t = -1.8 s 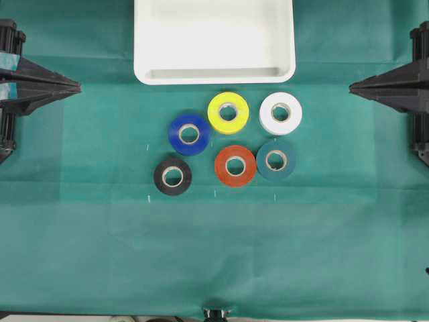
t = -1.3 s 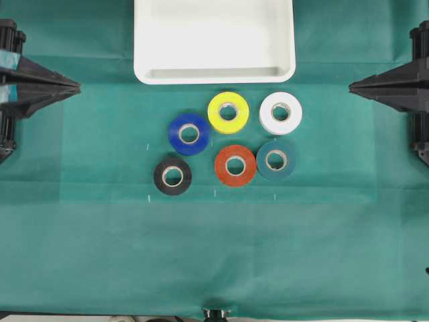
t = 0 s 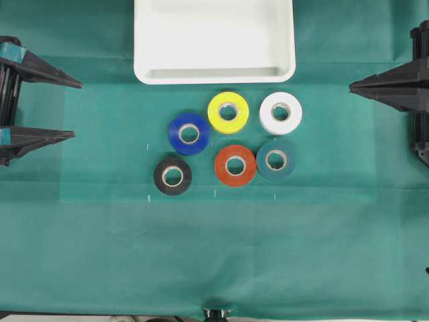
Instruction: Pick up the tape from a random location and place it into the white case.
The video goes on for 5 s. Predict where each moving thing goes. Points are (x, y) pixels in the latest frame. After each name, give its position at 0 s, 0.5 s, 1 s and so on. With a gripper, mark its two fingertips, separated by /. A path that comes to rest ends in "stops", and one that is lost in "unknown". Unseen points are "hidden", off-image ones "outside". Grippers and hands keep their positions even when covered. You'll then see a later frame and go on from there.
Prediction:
robot's left gripper: (81, 79)/(70, 141) (81, 79)/(70, 141) (106, 77)/(97, 140) (170, 83)/(163, 145) (239, 86)/(233, 150) (262, 91)/(255, 153) (256, 93)/(249, 153) (249, 103)/(242, 158) (230, 107)/(223, 160) (229, 107)/(223, 160) (236, 110)/(222, 162)

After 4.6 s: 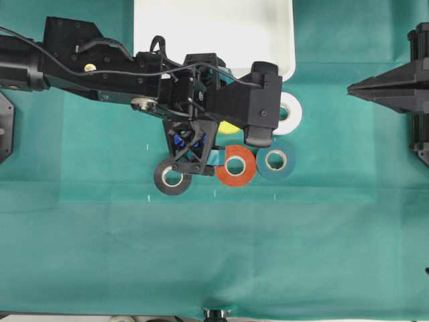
red tape roll: (235, 166) (235, 166) (235, 166) (235, 166) (235, 166) (235, 166) (235, 166) (235, 166) (233, 166) (230, 165) (227, 165)
robot's left gripper: (229, 107)/(223, 159) (239, 112)/(222, 163) (246, 115)/(225, 166) (246, 116)/(225, 166) (251, 120)/(230, 170) (258, 129)/(238, 175) (253, 136)/(235, 178) (248, 133)/(232, 173) (247, 132)/(231, 172) (234, 148)/(231, 157) (234, 149)/(231, 158)

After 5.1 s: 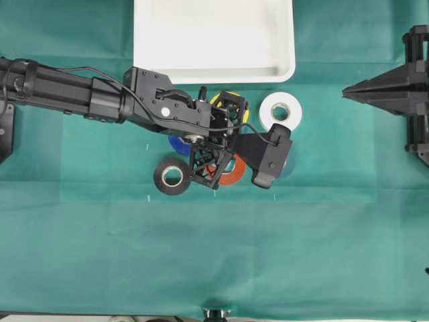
red tape roll: (226, 165) (226, 165) (228, 171) (217, 180) (209, 178) (208, 178) (213, 162) (218, 87) (212, 29) (209, 18) (210, 25)
robot's left gripper: (234, 149)/(231, 158) (234, 149)/(231, 159) (238, 152)/(234, 162) (229, 155)/(225, 168) (220, 151)/(216, 165) (220, 151)/(216, 165) (222, 144)/(217, 158) (223, 56)/(222, 70) outside/(212, 5) outside/(210, 2) outside/(211, 11)

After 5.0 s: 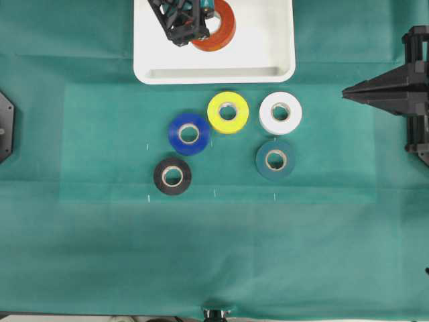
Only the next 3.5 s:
red tape roll: (210, 25) (206, 27) (203, 29) (202, 31) stops
robot's left gripper: outside/(211, 11) (209, 16)/(211, 26) (200, 9)/(203, 18) (198, 2)/(206, 26) outside/(205, 34) outside/(197, 23) outside/(198, 22) outside/(198, 21)

